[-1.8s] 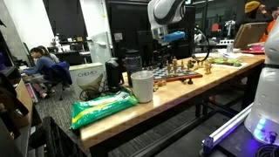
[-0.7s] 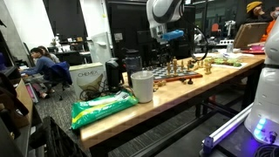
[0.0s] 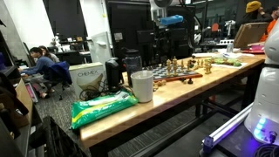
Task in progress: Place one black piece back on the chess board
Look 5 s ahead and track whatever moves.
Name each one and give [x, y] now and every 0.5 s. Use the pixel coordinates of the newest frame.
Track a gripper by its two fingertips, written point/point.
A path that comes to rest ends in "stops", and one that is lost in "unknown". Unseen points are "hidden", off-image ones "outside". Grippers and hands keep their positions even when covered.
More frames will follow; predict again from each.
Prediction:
gripper: [166, 48]/[157, 52] [164, 41]/[155, 44] [165, 42]/[155, 45] [166, 39]/[157, 41] [166, 40]/[157, 41] [166, 41]/[157, 42] [168, 44]/[159, 44] [168, 46]/[159, 47] [168, 48]/[159, 48] [170, 50]/[161, 50] [171, 54]/[162, 54]

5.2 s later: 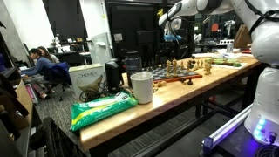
black chess piece: [165, 63] [165, 63] [165, 63] [165, 63] [165, 63] [165, 63] [165, 63] [165, 63] [165, 63] [165, 57] [165, 51]
gripper: [171, 55]/[162, 55] [171, 56]/[162, 56] [169, 57]/[161, 57] [169, 58]/[161, 58] [168, 58]/[160, 58] [167, 58]/[160, 58] [166, 60]/[160, 60] [164, 60]/[162, 60] [164, 60]/[162, 60] [164, 56]/[162, 56] [165, 51]/[162, 51]

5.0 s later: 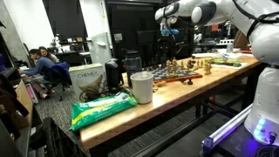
black chess piece: [165, 51] [168, 53] [171, 56] [173, 57] [173, 59] [173, 61] [173, 61] stops
gripper: [165, 51]/[162, 51] [168, 51]/[165, 51] [171, 54]/[168, 55] [173, 55]/[170, 56] [173, 56]/[170, 56] [172, 57]/[170, 57] stops

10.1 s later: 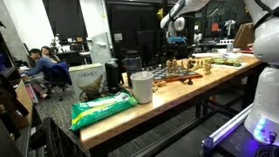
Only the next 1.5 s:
gripper: [174, 57]/[166, 58] [174, 54]/[166, 56] [175, 52]/[166, 53] [175, 50]/[166, 51]

